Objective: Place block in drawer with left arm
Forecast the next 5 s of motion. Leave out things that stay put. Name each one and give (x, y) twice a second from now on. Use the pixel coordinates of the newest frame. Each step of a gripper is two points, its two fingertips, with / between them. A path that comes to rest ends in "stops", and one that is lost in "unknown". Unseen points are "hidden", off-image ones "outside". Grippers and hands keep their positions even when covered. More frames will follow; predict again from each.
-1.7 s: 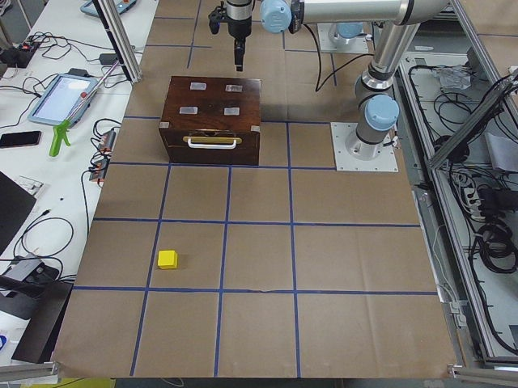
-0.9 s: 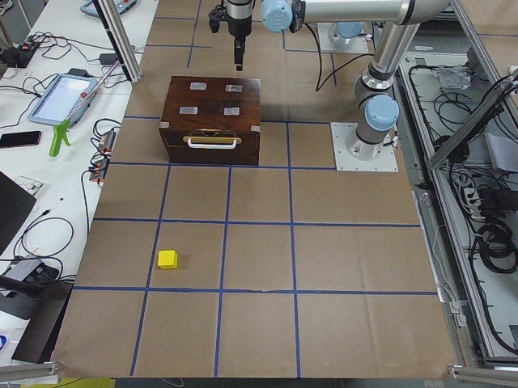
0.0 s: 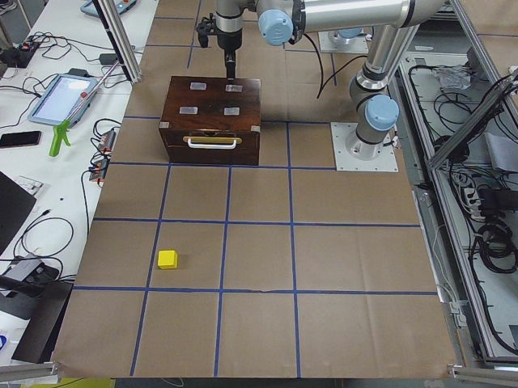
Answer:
wooden drawer with white handle: (211, 129) (211, 129) (211, 129) (211, 129) (211, 129) (211, 129) (211, 129) (211, 130) (211, 132) (210, 136) (210, 142)
robot's left gripper: (231, 84)/(230, 67) (226, 107)/(224, 87) (220, 131)/(219, 107) (219, 148)/(219, 124) (220, 154)/(221, 130) (219, 160)/(220, 136) (218, 165)/(219, 141) (214, 169)/(216, 146) (212, 173)/(214, 150) (210, 180)/(211, 157) (207, 184)/(209, 161)

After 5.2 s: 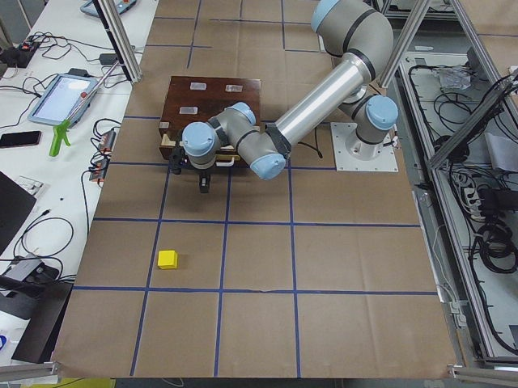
yellow block: (168, 259) (168, 259) (168, 259) (168, 259) (168, 259) (168, 259) (168, 259) (168, 259) (167, 259) (166, 259) (178, 229)
wooden drawer with white handle: (210, 144) (209, 151) (208, 157) stops
robot's left gripper: (207, 187)/(208, 164) (205, 196)/(206, 172) (205, 205)/(206, 181) (200, 208)/(202, 183) (189, 215)/(191, 190) (166, 240)/(170, 213) (159, 261)/(164, 234) (167, 270)/(170, 245) (170, 272)/(173, 248) (168, 266)/(170, 252) (173, 247)/(175, 232)

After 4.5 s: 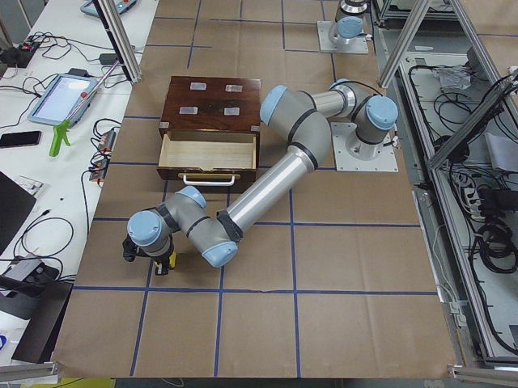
yellow block: (166, 259) (178, 229) (191, 198) (203, 168) (212, 153) (218, 145) (219, 149) (221, 153) stops
robot's left gripper: (168, 266)/(170, 252) (173, 247)/(175, 232) (194, 214)/(195, 199) (206, 176)/(206, 163) (217, 153)/(216, 140) (221, 153)/(220, 140) (221, 155)/(220, 143) (219, 157)/(218, 142) (216, 155)/(215, 134) (216, 145)/(215, 124) (221, 118)/(219, 98)

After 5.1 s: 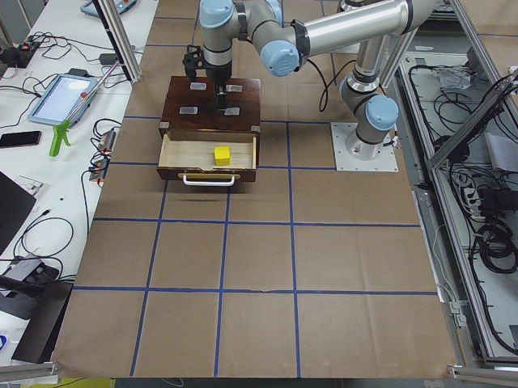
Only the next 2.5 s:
robot's left gripper: (222, 112)/(219, 92) (230, 81)/(227, 63) (241, 69)/(240, 52) (248, 71)/(249, 55) stops

